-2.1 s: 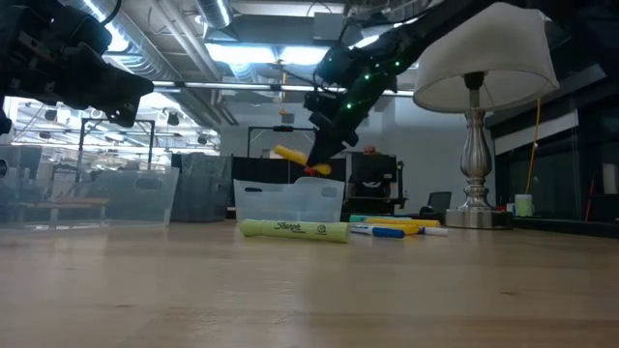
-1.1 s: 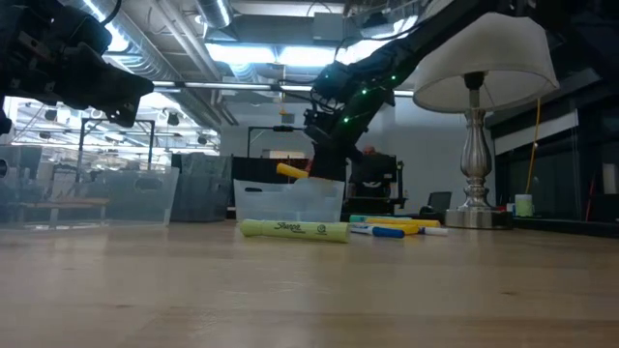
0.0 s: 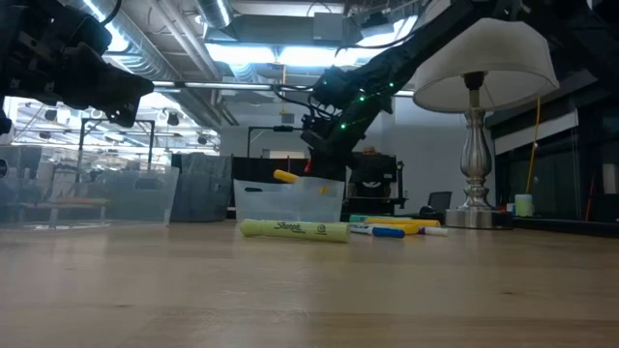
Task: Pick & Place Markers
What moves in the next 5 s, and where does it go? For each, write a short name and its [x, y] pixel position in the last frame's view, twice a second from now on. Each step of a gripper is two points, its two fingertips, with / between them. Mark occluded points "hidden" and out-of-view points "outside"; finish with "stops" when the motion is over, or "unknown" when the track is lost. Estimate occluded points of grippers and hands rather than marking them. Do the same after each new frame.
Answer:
orange highlighter: [300, 183] [299, 182] [300, 183] [298, 186] [268, 216] stops
robot's right gripper: [306, 186]/[310, 187] [304, 184]/[309, 185] [305, 184]/[309, 185] [304, 183]/[308, 185] [300, 180]/[311, 182] [293, 151]/[304, 156] [284, 137]/[295, 143] [274, 118]/[284, 126] [267, 106]/[275, 117] [261, 97]/[268, 110] [265, 102]/[273, 117]

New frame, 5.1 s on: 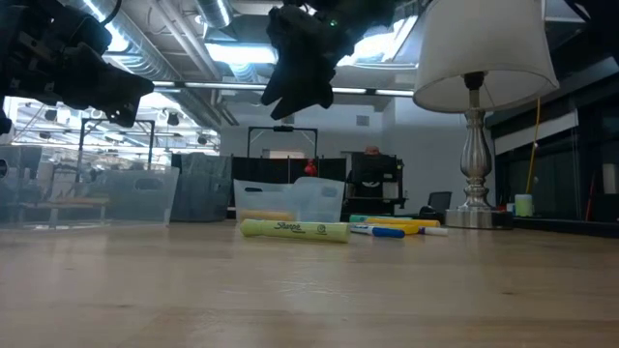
pale yellow Sharpie highlighter: [295, 230] [295, 230] [295, 230] [295, 230] [295, 230] [295, 230] [296, 230] [295, 230] [287, 228] [264, 177] [241, 127]
robot's right gripper: [266, 103]/[275, 118] [272, 103]/[283, 117] [292, 135]/[304, 145] [293, 161]/[304, 168] [284, 205]/[297, 208] [290, 247]/[304, 245] [298, 249]/[303, 248] [298, 249]/[302, 248] [284, 231]/[288, 232] [259, 190]/[265, 192] [235, 124]/[241, 130]

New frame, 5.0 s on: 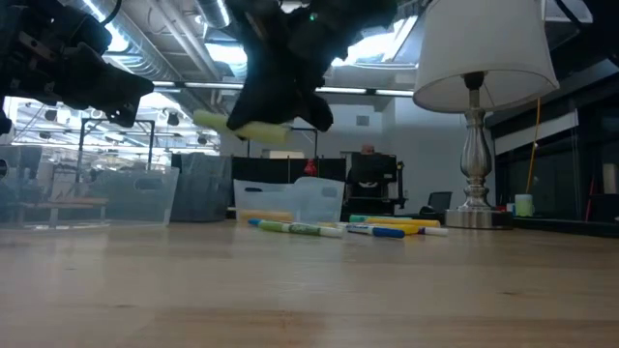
pale yellow Sharpie highlighter: [241, 127] [231, 96] [235, 97] [242, 87] [249, 90] [266, 104] [280, 114] [288, 124] [297, 133] [296, 148] [293, 164]
robot's right gripper: [235, 124]/[241, 130] [221, 88]/[226, 96] [229, 100]/[234, 106] [235, 81]/[239, 86] [244, 90]/[248, 95] [260, 105]/[264, 108] [275, 116]/[279, 119] [290, 127]/[294, 129] [294, 135]/[298, 137] [295, 157]/[299, 158] [291, 177]/[295, 179]

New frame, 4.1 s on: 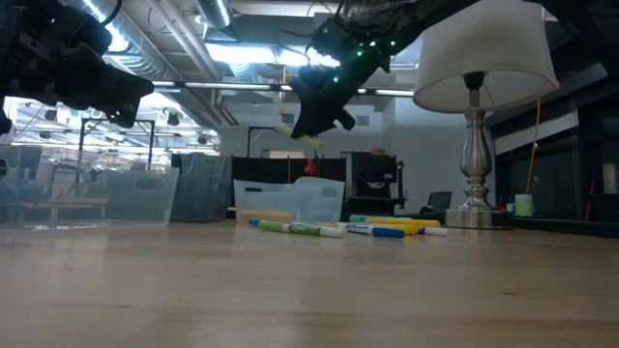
pale yellow Sharpie highlighter: [299, 135] [296, 151] [292, 168] [289, 184] [289, 195] [289, 206] [289, 216] stops
robot's right gripper: [294, 139]/[298, 141] [294, 161]/[298, 162] [288, 179]/[293, 181] [283, 184]/[287, 185] [284, 195]/[289, 196] [283, 194]/[292, 197] [277, 166]/[288, 171] [264, 131]/[273, 138] [248, 112]/[256, 120] [248, 94]/[254, 103] [298, 104]/[301, 113]

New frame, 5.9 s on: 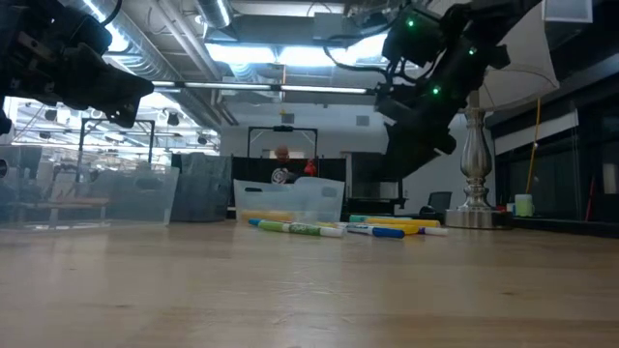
marker with dark blue cap: [370, 231] [370, 231] [370, 231] [369, 230] [357, 226] [292, 158] [261, 71] [259, 65] [251, 42] [242, 27] [236, 22]
green Expo marker: [301, 229] [301, 229] [301, 229] [274, 230] [158, 235] hidden hidden hidden hidden hidden hidden
marker with light blue cap: [280, 226] [280, 226] [280, 226] [264, 226] [200, 226] [160, 223] stops
white marker with dark red print: hidden hidden hidden [272, 228] [222, 229] [145, 231] [117, 233] stops
yellow marker: [342, 227] [342, 227] [342, 227] [310, 228] [275, 228] [267, 228] stops
robot's left gripper: [151, 87]/[150, 87] [151, 87]/[150, 87] [151, 87]/[150, 87] [151, 87]/[150, 87] [151, 87]/[150, 87] [152, 84]/[151, 83] [156, 61]/[155, 60] [157, 61]/[155, 59] [177, 68]/[170, 39] [202, 43]/[201, 13] [231, 28]/outside
robot's right gripper: [384, 179]/[393, 181] [385, 198]/[388, 200] [386, 224]/[392, 226] [392, 246]/[396, 246] [387, 242]/[389, 242] [304, 157]/[307, 160] [263, 67]/[266, 70] [261, 60]/[264, 63] [251, 41]/[253, 45] [242, 23]/[244, 27] [240, 14]/[241, 18]

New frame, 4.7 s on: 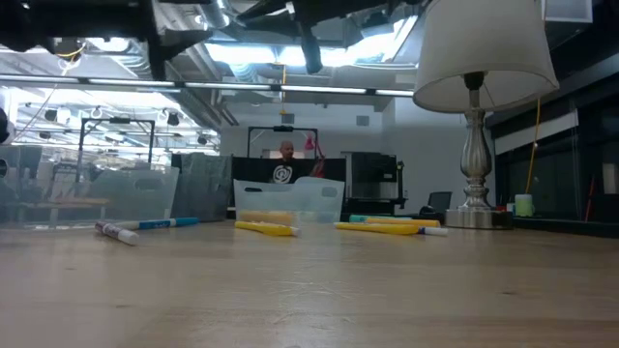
marker with dark blue cap: [238, 21] [236, 23] [233, 25] [235, 41] [237, 56] [234, 71] [216, 83] [199, 98] [189, 119] [188, 133] [189, 133]
robot's left gripper: [216, 33]/[214, 3] [243, 24]/outside [249, 12]/[249, 8] [250, 18]/[250, 15] [250, 40]/[251, 37] [250, 66]/[251, 64] [232, 75]/[233, 74] [211, 93]/[213, 93] [203, 123]/[204, 123] [197, 144]/[198, 144] [200, 138]/[201, 138]
robot's right gripper: [241, 19]/[243, 23] [240, 14]/[241, 19] [243, 21]/[245, 26] [246, 29]/[249, 34] [254, 53]/[267, 74] [261, 69]/[275, 88] [261, 70]/[275, 88] [262, 71]/[276, 89] [262, 71]/[276, 89] [266, 78]/[281, 96] [268, 80]/[282, 98]

